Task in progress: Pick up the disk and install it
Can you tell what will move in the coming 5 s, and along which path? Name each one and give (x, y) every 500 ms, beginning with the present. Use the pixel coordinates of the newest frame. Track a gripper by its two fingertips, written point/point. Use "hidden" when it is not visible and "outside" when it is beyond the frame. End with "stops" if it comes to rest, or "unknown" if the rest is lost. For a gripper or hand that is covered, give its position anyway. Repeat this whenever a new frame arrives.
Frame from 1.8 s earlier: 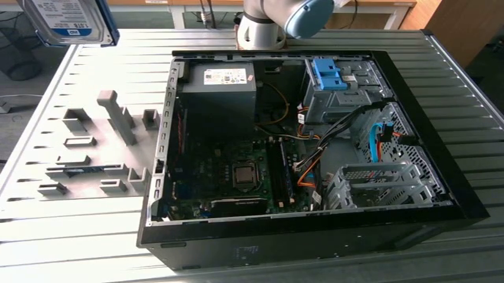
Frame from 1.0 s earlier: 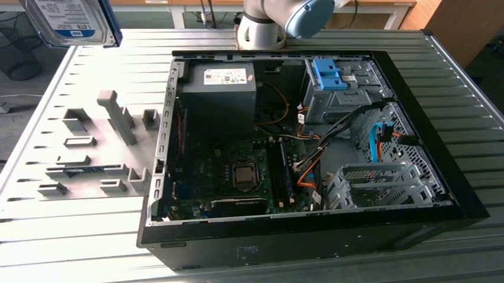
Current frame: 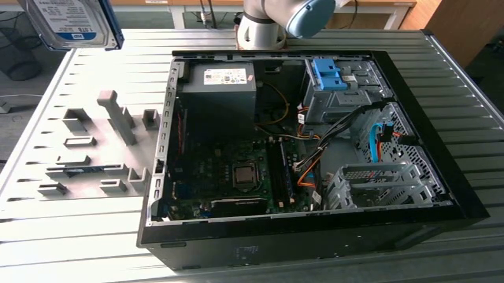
hard disk in blue caddy: (72, 18) (74, 18) (76, 18) (80, 18) (84, 18) (89, 18) (93, 18) (97, 18) (99, 18) (104, 18) (108, 18)

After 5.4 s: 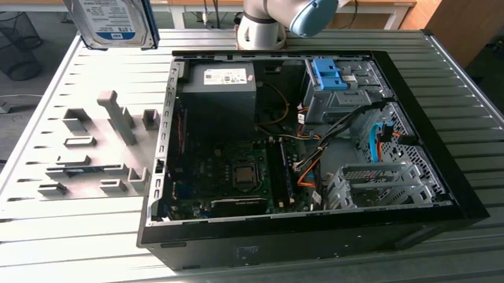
hard disk in blue caddy: (111, 18) (116, 18) (121, 18) (126, 18) (130, 18) (134, 18) (137, 18) (140, 18) (144, 18) (149, 18) (155, 17)

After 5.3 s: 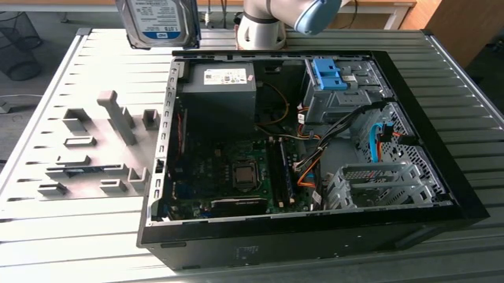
hard disk in blue caddy: (158, 17) (164, 17) (170, 17) (175, 17) (179, 17) (184, 17) (189, 17) (193, 17) (197, 17) (200, 17) (206, 17)

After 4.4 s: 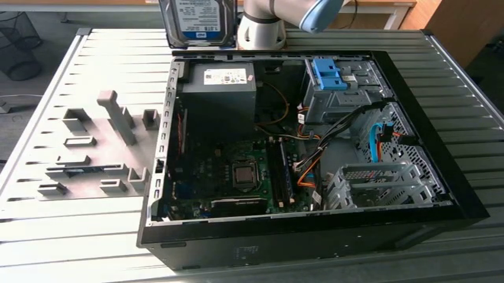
hard disk in blue caddy: (199, 17) (205, 17) (209, 17) (213, 17) (213, 17) (213, 18) (213, 18) (213, 20) (214, 20) (219, 20) (226, 20)

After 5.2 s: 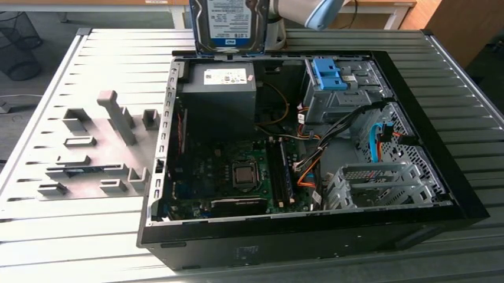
hard disk in blue caddy: (229, 20) (233, 20) (234, 20) (235, 21) (235, 21) (235, 21) (237, 21) (242, 22) (248, 23) (250, 25) (252, 28)
gripper: outside outside outside outside outside outside outside outside outside outside outside/(230, 1)

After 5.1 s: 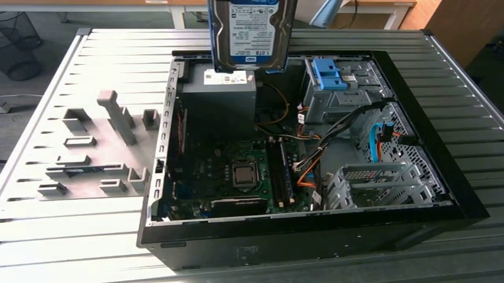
hard disk in blue caddy: (252, 28) (266, 30) (277, 31) (278, 31) (280, 31) (282, 31) (282, 31) (284, 34) (286, 38) (288, 42) (290, 46)
gripper: outside/(231, 2) outside/(242, 3) outside/(257, 3) outside/(258, 3) outside/(259, 3) outside/(262, 4) outside/(262, 4) outside/(262, 5) outside/(263, 8) (263, 5)/(265, 18) (265, 15)/(268, 28)

